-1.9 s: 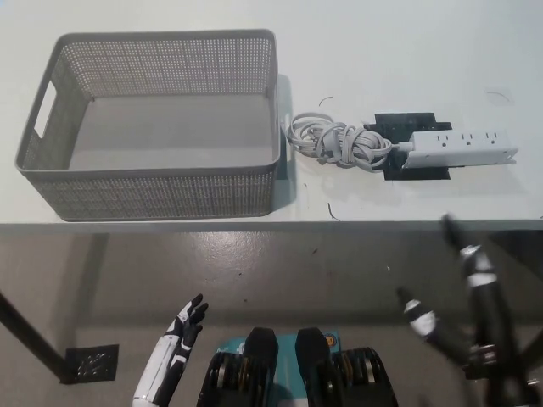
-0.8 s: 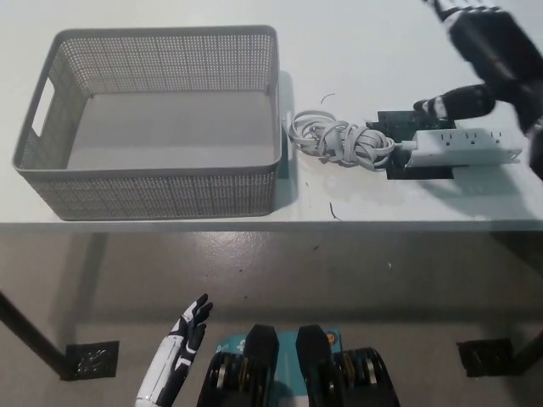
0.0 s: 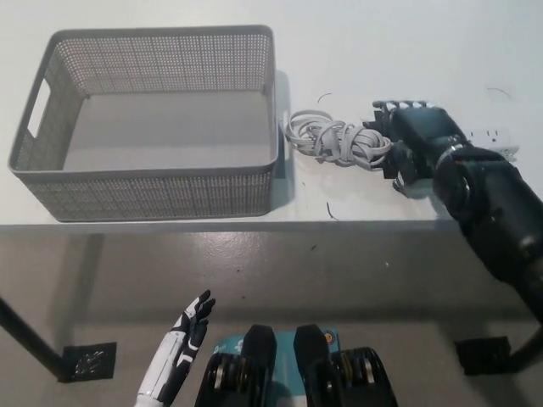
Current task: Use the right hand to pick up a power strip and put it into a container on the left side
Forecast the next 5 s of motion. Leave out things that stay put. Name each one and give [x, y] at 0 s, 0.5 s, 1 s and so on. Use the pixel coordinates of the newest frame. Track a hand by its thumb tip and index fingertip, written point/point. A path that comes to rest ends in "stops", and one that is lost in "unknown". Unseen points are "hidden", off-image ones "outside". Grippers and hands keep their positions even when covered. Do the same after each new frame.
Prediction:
white power strip with bundled cord: [409, 146] [399, 145] [401, 149] [406, 146] [403, 120] [405, 39] [370, 4] [256, 0] [165, 5] [161, 37] [191, 98]
left robot hand: [206, 321]/[209, 291] [206, 321]/[209, 292] [206, 325]/[209, 295] [206, 327]/[209, 297] [206, 327]/[209, 297] [204, 321]/[207, 291] [203, 317]/[206, 287] [203, 316]/[207, 286] [204, 315]/[207, 282] stops
right robot hand: [396, 185]/[366, 124] [384, 180]/[356, 126] [387, 163]/[359, 105] [390, 147]/[369, 107] [386, 99]/[372, 66] outside outside outside outside outside [198, 61]/[175, 2]

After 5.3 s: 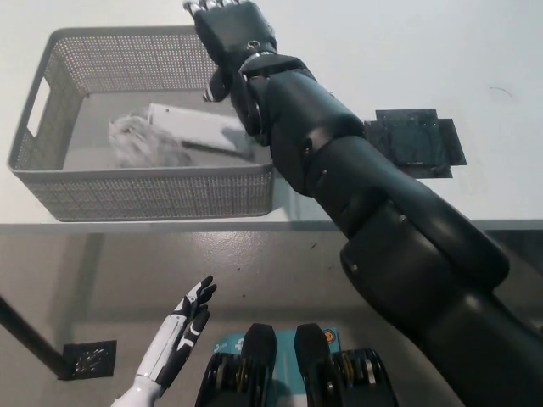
white power strip with bundled cord: [176, 136] [171, 123] stops
left robot hand: [208, 311]/[211, 276] [209, 311]/[212, 276] [210, 312]/[213, 278] [211, 314]/[214, 281] [212, 318]/[214, 286] [213, 324]/[215, 293] [221, 327]/[223, 297] [226, 327]/[228, 295] [228, 325]/[229, 292] [229, 325]/[230, 292] [220, 323]/[220, 289]
right robot hand: [206, 98]/[186, 6] [216, 94]/[203, 9] [193, 2]/[229, 0] outside [348, 184]/[385, 89] [378, 254]/[432, 158] [380, 339]/[434, 240] [374, 373]/[423, 291] [363, 378]/[408, 293] [356, 382]/[399, 296] [351, 383]/[394, 297]

